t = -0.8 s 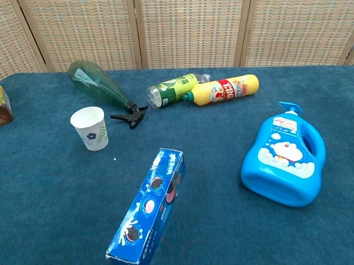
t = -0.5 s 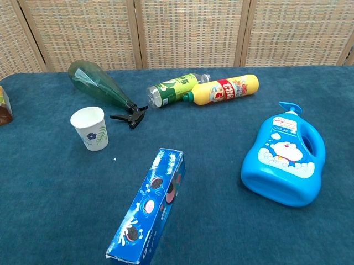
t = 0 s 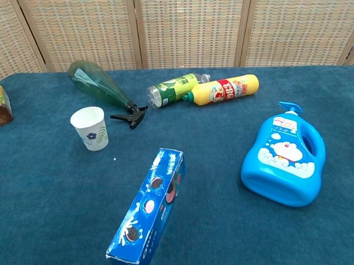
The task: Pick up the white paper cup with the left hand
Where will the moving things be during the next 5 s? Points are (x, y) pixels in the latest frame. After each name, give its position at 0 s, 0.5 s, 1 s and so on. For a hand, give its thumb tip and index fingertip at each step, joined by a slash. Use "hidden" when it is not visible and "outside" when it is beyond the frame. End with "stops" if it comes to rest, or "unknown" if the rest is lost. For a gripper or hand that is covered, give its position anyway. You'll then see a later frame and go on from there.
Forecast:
white paper cup with floral print: (90, 128) (90, 128) (90, 128) (90, 128) (89, 128) (95, 120) (96, 129) (86, 140) (79, 143) stops
left robot hand: outside outside outside (76, 140)/(95, 102) (86, 137)/(101, 112) (90, 129)/(102, 105) (91, 138)/(100, 115) (79, 151)/(88, 120) (71, 151)/(82, 112) (79, 152)/(90, 119) (85, 156)/(95, 131)

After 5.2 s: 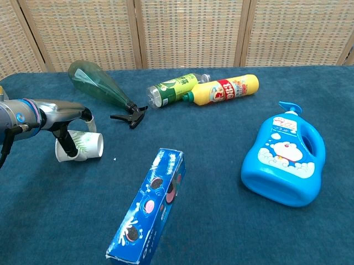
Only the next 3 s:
white paper cup with floral print: (79, 145) (79, 145) (86, 134) (96, 129) (91, 143) (77, 146) (77, 146)
left robot hand: (85, 158)/(95, 134) (85, 161)/(95, 135) (92, 145)/(102, 121) (103, 137)/(103, 112) (99, 152)/(98, 126) (81, 157)/(88, 130) (52, 127)/(53, 78)

